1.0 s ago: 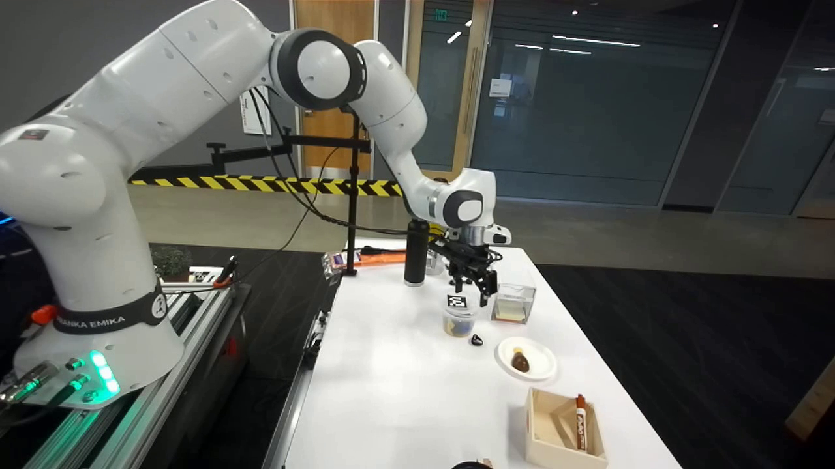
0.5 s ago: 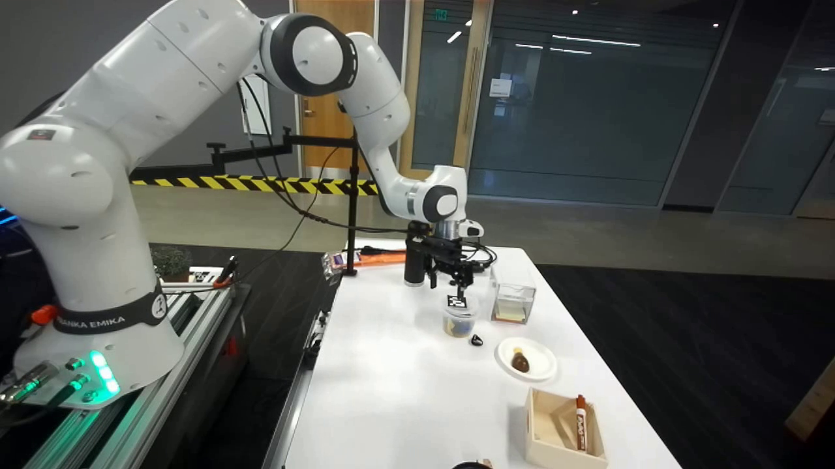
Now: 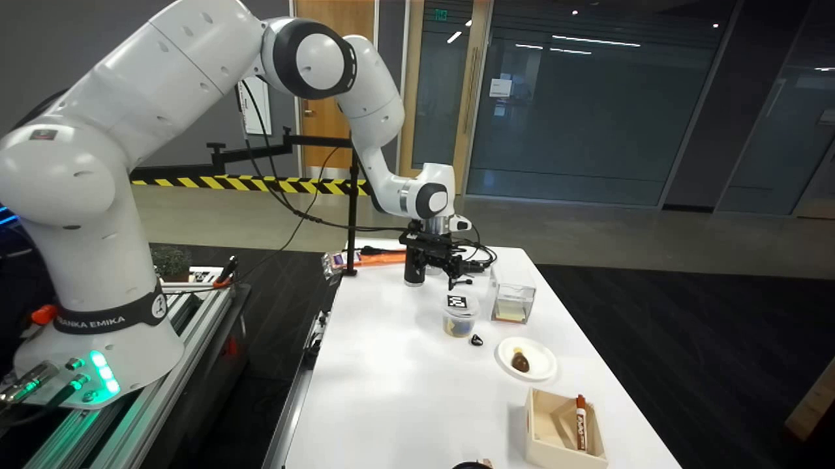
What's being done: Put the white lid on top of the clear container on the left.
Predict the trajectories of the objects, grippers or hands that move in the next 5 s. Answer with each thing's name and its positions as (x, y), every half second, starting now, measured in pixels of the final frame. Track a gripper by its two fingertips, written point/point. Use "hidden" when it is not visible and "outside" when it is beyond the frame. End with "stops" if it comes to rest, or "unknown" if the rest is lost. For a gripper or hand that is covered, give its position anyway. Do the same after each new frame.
white lid with black marker: (458, 304) (459, 304) (461, 304) (470, 305) (475, 305) stops
round clear plastic container: (458, 320) (459, 320) (459, 320) (469, 320) stops
gripper: (451, 289)/(425, 282) (452, 295)/(425, 289) (462, 304)/(442, 300) (460, 301)/(454, 300) (462, 299)/(460, 299) (463, 300)/(460, 300) (468, 304)/(450, 301) (479, 305)/(451, 300) (487, 294)/(459, 290) (483, 290)/(467, 287) (476, 291)/(476, 291)

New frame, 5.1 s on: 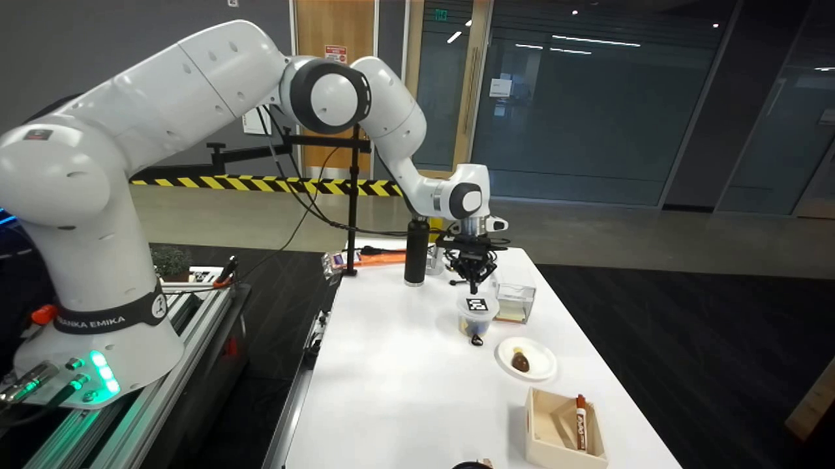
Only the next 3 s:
gripper: (475, 293)/(475, 293) (477, 312)/(477, 312) (484, 310)/(483, 310) (487, 306)/(487, 306) (481, 312)/(481, 312) (483, 328)/(483, 328) (496, 340)/(491, 335)

